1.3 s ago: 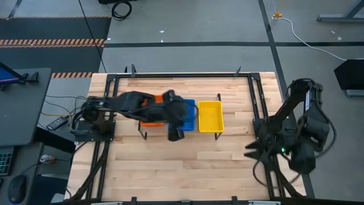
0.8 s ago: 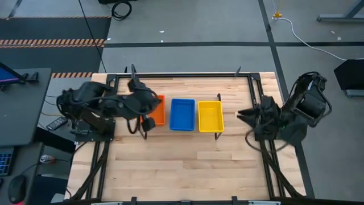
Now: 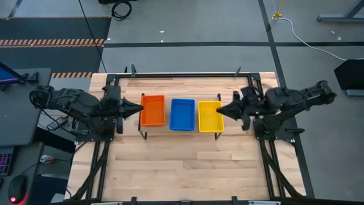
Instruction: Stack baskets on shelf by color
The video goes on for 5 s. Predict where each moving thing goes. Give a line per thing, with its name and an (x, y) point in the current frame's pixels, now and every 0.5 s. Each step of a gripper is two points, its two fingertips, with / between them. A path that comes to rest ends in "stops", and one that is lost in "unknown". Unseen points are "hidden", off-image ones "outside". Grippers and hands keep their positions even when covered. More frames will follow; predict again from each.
robot's left gripper: (145, 108)/(145, 108) (131, 107)/(131, 107) (128, 110)/(128, 110) (132, 111)/(132, 111) (136, 112)/(136, 112) (138, 122)/(138, 122) stops
robot's right gripper: (217, 111)/(217, 111) (216, 91)/(216, 91) (229, 83)/(229, 83) (239, 89)/(239, 89) (234, 98)/(234, 98) (228, 109)/(228, 108) (227, 113)/(227, 113) stops

